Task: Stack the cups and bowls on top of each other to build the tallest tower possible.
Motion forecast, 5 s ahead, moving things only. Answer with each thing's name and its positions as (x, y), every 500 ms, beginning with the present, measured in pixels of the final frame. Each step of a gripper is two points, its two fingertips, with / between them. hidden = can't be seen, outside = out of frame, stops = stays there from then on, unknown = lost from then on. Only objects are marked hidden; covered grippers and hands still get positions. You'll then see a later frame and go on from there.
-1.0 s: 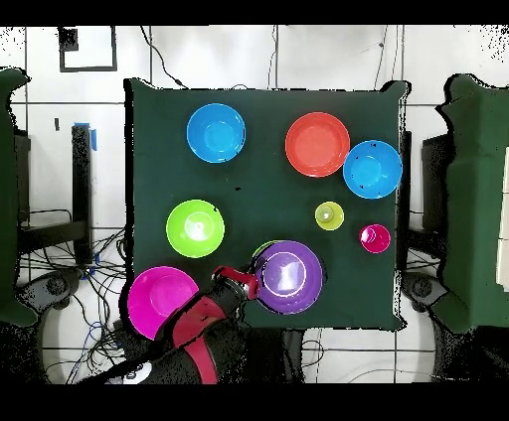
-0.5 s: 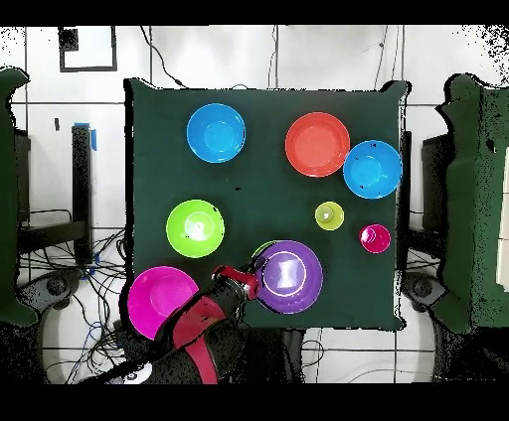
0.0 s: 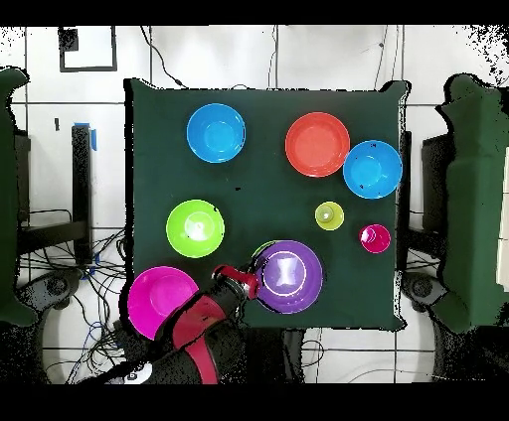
gripper: (261, 258)/(261, 258) (261, 257)/(261, 257) (263, 256)/(263, 256) (268, 256)/(268, 256) (268, 254)/(268, 254) (268, 251)/(268, 251) (270, 249)/(270, 249) (270, 249)/(270, 249) (270, 249)/(270, 249) (268, 248)/(268, 248) (266, 247)/(266, 247)

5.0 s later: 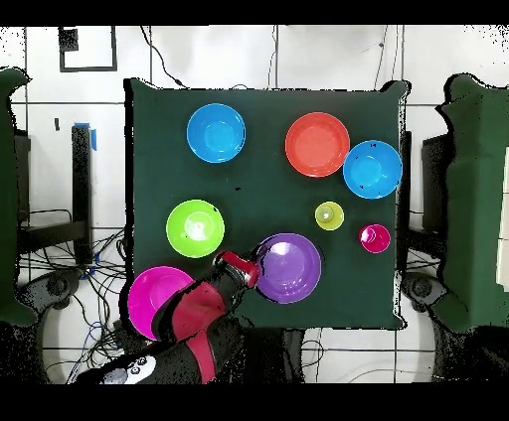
gripper: (263, 245)/(263, 245) (259, 244)/(261, 245) (258, 240)/(271, 248) (261, 239)/(274, 247) (262, 235)/(275, 243) (260, 231)/(273, 239) (252, 227)/(265, 235) (248, 228)/(261, 235) (247, 230)/(261, 237) (264, 228)/(278, 236) (265, 227)/(280, 234)

